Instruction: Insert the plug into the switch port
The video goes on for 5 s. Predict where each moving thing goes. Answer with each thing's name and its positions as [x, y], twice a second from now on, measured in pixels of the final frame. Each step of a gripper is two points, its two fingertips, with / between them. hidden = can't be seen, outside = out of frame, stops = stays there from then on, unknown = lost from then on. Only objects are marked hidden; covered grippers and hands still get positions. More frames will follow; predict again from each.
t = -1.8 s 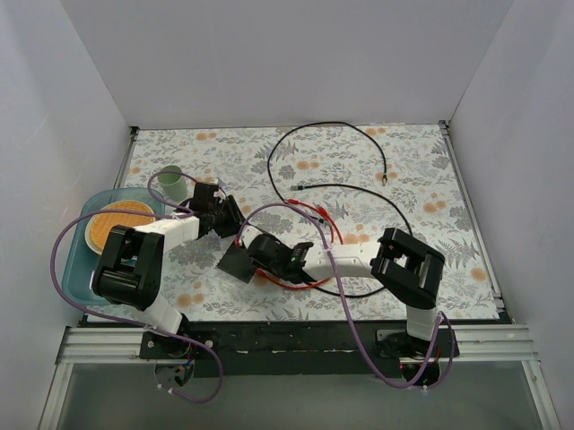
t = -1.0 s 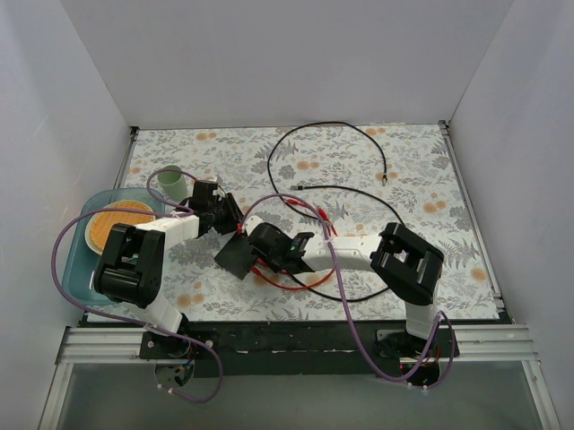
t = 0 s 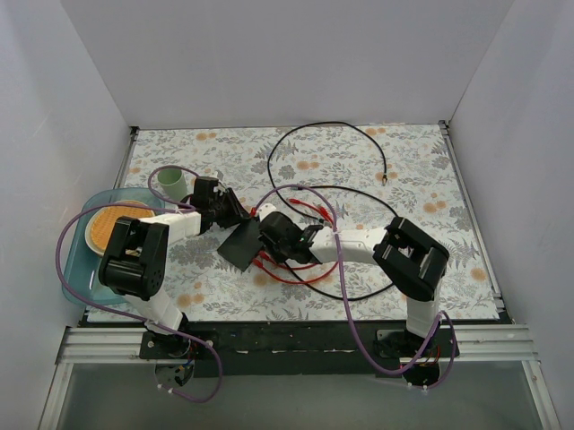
black network switch: [245, 244] [244, 240] [241, 237] [249, 238] [249, 238] [249, 243] [249, 241] [248, 240] [248, 238] [250, 240] [260, 245]
black cable with gold plug: [338, 242] [338, 241] [338, 241] [342, 243] [343, 244] [343, 245] [343, 245] [343, 245] [343, 245] [345, 246] [352, 248]
red network cable: [297, 243] [296, 240] [295, 238] [300, 240] [300, 238] [302, 240] [301, 239] [301, 239] [300, 238] [302, 240] [310, 245]
red network cable: [297, 239] [296, 237] [295, 236] [301, 236] [301, 235] [302, 236] [301, 235] [301, 235] [300, 235] [303, 235] [311, 238]
robot's left gripper: [245, 221]/[250, 218] [244, 218]/[250, 215] [243, 216]/[248, 213] [246, 223]/[257, 217] [240, 229]/[254, 222] [241, 230]/[245, 228] [243, 227]/[247, 225] [245, 225]/[249, 223] [245, 223]/[250, 221] [247, 228]/[255, 224] [235, 235]/[256, 224]
robot's right gripper: [274, 250]/[274, 250] [272, 247]/[272, 247] [269, 245]/[269, 245] [277, 247]/[277, 247] [277, 245]/[277, 245] [277, 252]/[277, 252] [276, 251]/[276, 251] [275, 249]/[275, 249] [274, 248]/[274, 248] [277, 252]/[281, 249] [288, 252]/[305, 241]

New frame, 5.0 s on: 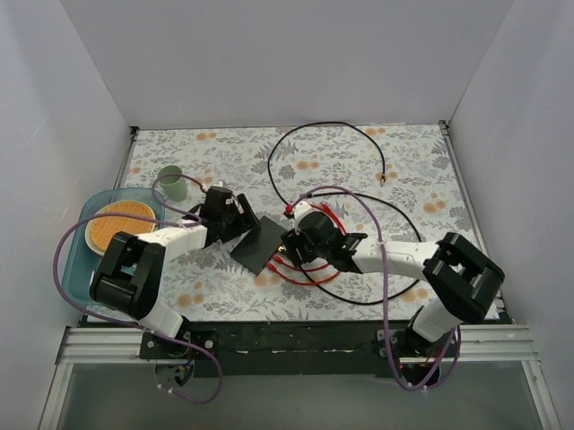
black cable with teal-banded plug: [326, 168] [326, 168] [326, 168] [326, 168] [327, 171] [329, 174] [337, 180] [353, 185] [369, 198] [371, 214] [371, 215]
robot's left gripper: [238, 234]/[258, 223] [228, 192]/[256, 181] [237, 235]/[263, 225] [242, 229]/[267, 220] [245, 227]/[269, 217] [272, 233]/[292, 224] [302, 227]/[316, 222] [317, 232]/[318, 232] [319, 242]/[320, 243] stops
robot's right gripper: [287, 254]/[303, 243] [294, 207]/[312, 196] [312, 214]/[325, 205] [321, 226]/[329, 219] [324, 228]/[324, 228] [320, 227]/[320, 227] [317, 240]/[317, 240] [305, 251]/[317, 242] [306, 241]/[319, 228] [312, 220]/[322, 211] [304, 211]/[308, 207]

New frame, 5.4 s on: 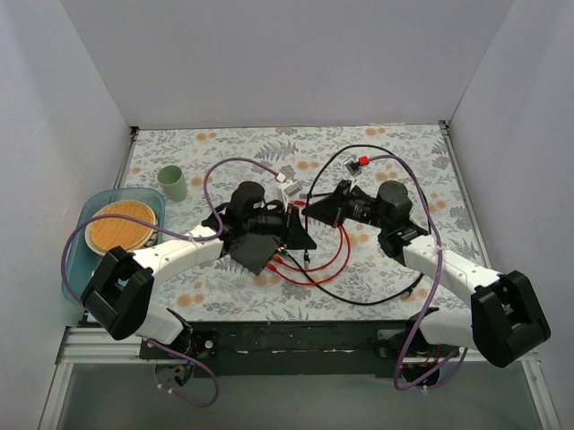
black cable with teal-banded plug: [371, 214] [387, 217] [394, 222] [391, 224] [368, 222] [372, 233] [375, 245] [377, 255] [380, 267] [378, 270] [377, 272]
robot's left gripper: [315, 244]/[317, 246] [295, 216]/[312, 226] [315, 239]/[325, 247] [321, 243]/[323, 245] [294, 216]/[296, 216] [295, 238]/[297, 239] [295, 238]/[296, 239] [289, 237]/[291, 238] [283, 228]/[294, 236] [252, 202]/[274, 216] [266, 206]/[281, 220]
robot's right gripper: [303, 209]/[303, 209] [327, 195]/[327, 195] [334, 195]/[334, 195] [333, 193]/[333, 193] [313, 202]/[329, 187] [306, 216]/[312, 183] [289, 237]/[290, 209] [291, 231]/[291, 211] [291, 225]/[291, 225] [290, 221]/[290, 221] [291, 227]/[291, 227]

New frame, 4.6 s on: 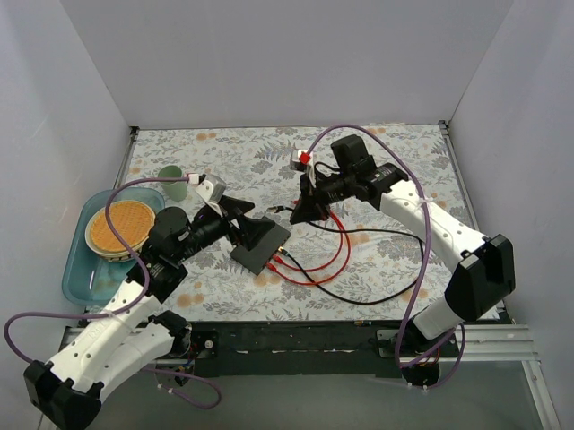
black cable with teal-banded plug: [377, 271] [377, 273] [377, 273] [379, 268] [382, 262] [383, 258] [383, 257] [383, 257] [383, 257] [383, 262] [383, 262]
robot's left gripper: [254, 204]/[274, 220] [268, 207]/[281, 219] [281, 213]/[282, 214] [285, 197]/[287, 197] [289, 202]/[291, 201] [294, 204]/[296, 203] [294, 204]/[296, 203] [285, 197]/[292, 194] [289, 200]/[293, 199] [290, 202]/[291, 202] [289, 204]/[291, 203]
robot's right gripper: [289, 220]/[289, 220] [291, 227]/[291, 227] [293, 228]/[293, 228] [292, 225]/[299, 206] [297, 215]/[307, 195] [291, 213]/[299, 198] [293, 206]/[293, 206] [293, 206]/[293, 206] [293, 207]/[293, 207] [293, 215]/[302, 198] [292, 220]/[299, 204]

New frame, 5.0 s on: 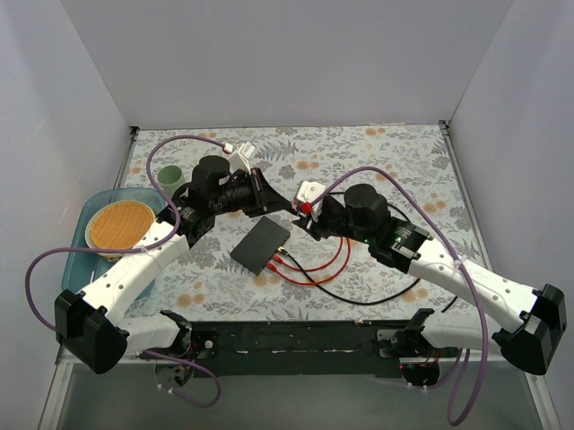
black cable with teal-banded plug: [383, 262] [383, 262] [383, 261] [383, 261] [382, 261] [385, 268] [388, 276] stops
robot's left gripper: [289, 204]/[291, 203] [289, 206]/[291, 206] [289, 206]/[291, 206] [290, 207]/[292, 206] [287, 207]/[294, 206] [252, 201]/[280, 192] [235, 219]/[264, 212] [238, 226]/[266, 219] [243, 230]/[270, 224] stops
robot's right gripper: [292, 221]/[298, 206] [293, 218]/[294, 216] [293, 216]/[295, 213] [292, 217]/[295, 210] [292, 215]/[293, 214] [297, 226]/[297, 225] [299, 245]/[300, 244] [297, 257]/[298, 256] [294, 252]/[295, 251] stops

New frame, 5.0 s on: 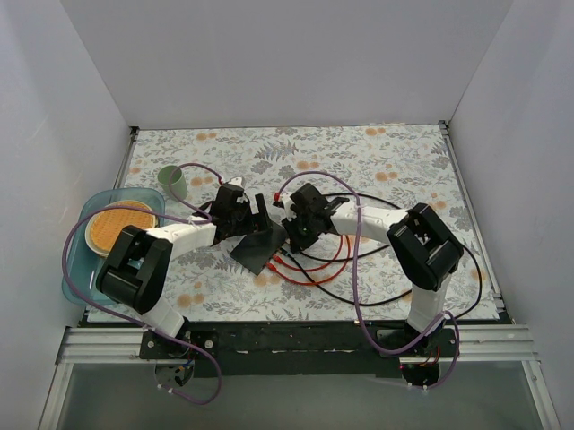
robot's left gripper: [245, 230]/[272, 224] [246, 229]/[273, 223] [248, 229]/[274, 223] [251, 229]/[276, 225] [252, 227]/[274, 224] [253, 226]/[272, 223] [256, 226]/[273, 226] [259, 230]/[275, 229] [260, 231]/[272, 232] [255, 228]/[272, 229] [242, 228]/[269, 223]
robot's right gripper: [293, 250]/[294, 249] [293, 250]/[294, 249] [292, 250]/[293, 249] [291, 248]/[292, 247] [291, 247]/[292, 246] [290, 244]/[291, 243] [291, 243]/[292, 242] [294, 246]/[294, 245] [294, 247]/[295, 246] [291, 241]/[292, 240] [283, 232]/[294, 223]

